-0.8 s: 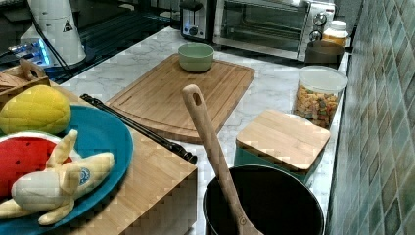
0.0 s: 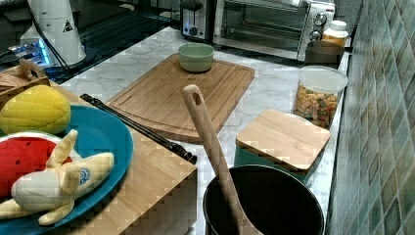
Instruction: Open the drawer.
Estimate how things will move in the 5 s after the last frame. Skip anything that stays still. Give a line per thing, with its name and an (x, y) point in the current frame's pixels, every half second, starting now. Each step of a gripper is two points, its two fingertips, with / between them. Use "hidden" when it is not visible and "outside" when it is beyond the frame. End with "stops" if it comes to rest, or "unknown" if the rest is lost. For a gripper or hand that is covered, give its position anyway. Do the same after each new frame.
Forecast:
wooden drawer with black handle: (80, 171) (80, 171) (80, 171) (80, 171) (80, 171) (80, 171) (80, 171) (80, 171) (80, 171) (95, 162) (119, 147)
black robot gripper: outside outside (162, 66)/(203, 58) (141, 85)/(185, 76) (133, 106)/(175, 100) (131, 124)/(170, 122) (130, 134)/(167, 136) (130, 134)/(168, 135) (129, 134)/(168, 135) (143, 127)/(180, 127) (165, 115)/(200, 114)

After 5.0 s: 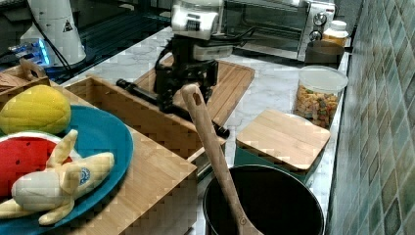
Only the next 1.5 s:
wooden drawer with black handle: (119, 147) (134, 138) (150, 128) (162, 120)
black robot gripper: (165, 115)/(200, 114) (179, 106)/(212, 107) (194, 97)/(223, 100) (205, 90)/(232, 94)

